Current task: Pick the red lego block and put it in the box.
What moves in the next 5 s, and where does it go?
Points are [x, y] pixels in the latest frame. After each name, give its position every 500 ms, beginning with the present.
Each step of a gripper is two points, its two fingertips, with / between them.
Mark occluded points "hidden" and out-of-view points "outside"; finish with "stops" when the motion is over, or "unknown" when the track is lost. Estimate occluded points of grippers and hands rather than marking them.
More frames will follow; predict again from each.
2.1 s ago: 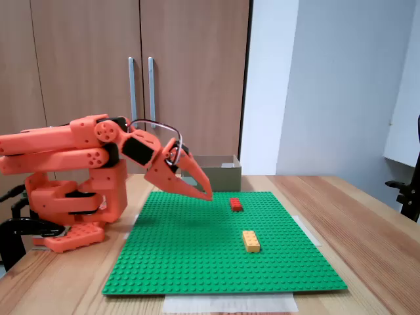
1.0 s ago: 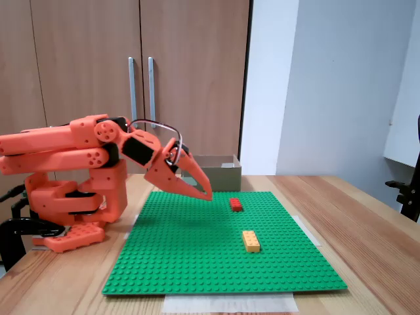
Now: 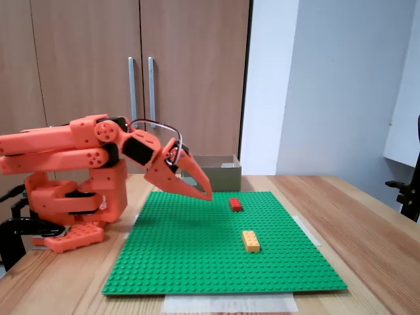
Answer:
gripper: [206, 214]/[206, 214] [206, 214]/[206, 214] [206, 214]/[206, 214] [206, 214]/[206, 214] [206, 214]/[206, 214] [206, 214]/[206, 214] [203, 213]/[203, 213] [199, 203]/[202, 201] [203, 194]/[217, 189] [213, 186]/[227, 182] [221, 185]/[236, 182]

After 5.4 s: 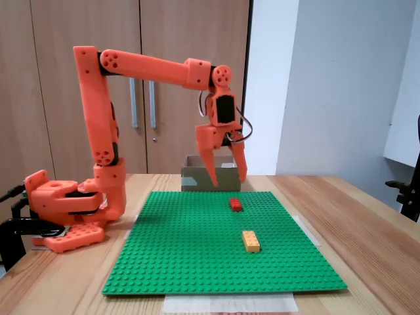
red lego block: [236, 205] [236, 205] [236, 205] [236, 205] [236, 205] [236, 205] [235, 205] [234, 202] [232, 192] [228, 168] [216, 140]
gripper: [219, 189]/[240, 187] [226, 196]/[247, 195] [225, 204]/[245, 205] [228, 205]/[247, 205] [224, 206]/[243, 207] [226, 208]/[245, 209] [227, 209]/[243, 209] [226, 209]/[233, 209] [229, 198]/[235, 197] [226, 175]/[233, 173] [212, 143]/[217, 141]

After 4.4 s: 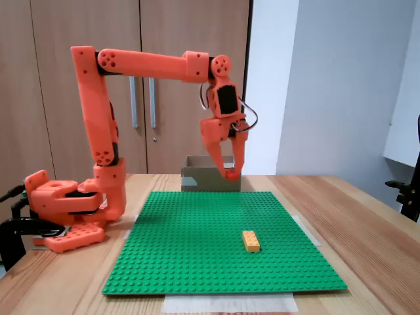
red lego block: [231, 175] [218, 140] [207, 138] [211, 153] hidden hidden hidden hidden hidden hidden hidden
gripper: [228, 181]/[235, 179] [215, 146]/[221, 143] [203, 143]/[207, 140] [206, 157]/[210, 155] [209, 173]/[212, 171] [209, 177]/[212, 175] [207, 181]/[212, 179] [213, 167]/[215, 166] [227, 139]/[227, 139] [242, 123]/[242, 123] [235, 126]/[235, 125]

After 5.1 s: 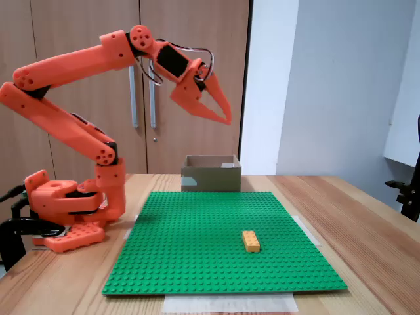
gripper: [233, 124]/[233, 124] [222, 131]/[222, 131] [216, 165]/[216, 165] [210, 198]/[210, 198] [204, 214]/[204, 214] stops

